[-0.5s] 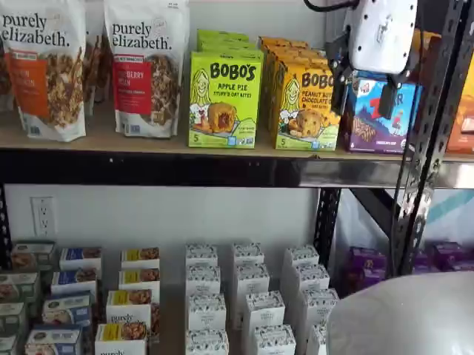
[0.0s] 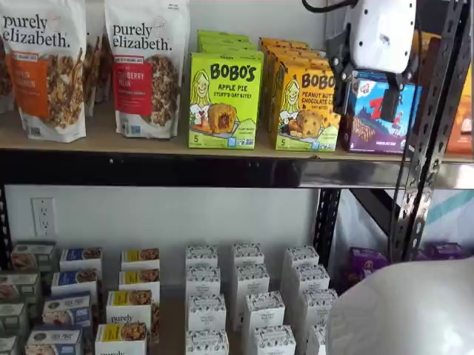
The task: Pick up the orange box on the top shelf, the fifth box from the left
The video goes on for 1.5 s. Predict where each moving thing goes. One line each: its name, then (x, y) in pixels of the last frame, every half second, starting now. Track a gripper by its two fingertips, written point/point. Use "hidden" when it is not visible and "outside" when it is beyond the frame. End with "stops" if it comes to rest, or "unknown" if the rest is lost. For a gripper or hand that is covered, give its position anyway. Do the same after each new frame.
robot gripper: (338, 113)/(387, 121) (327, 108)/(373, 113) (311, 98)/(353, 104) (301, 92)/(341, 98)

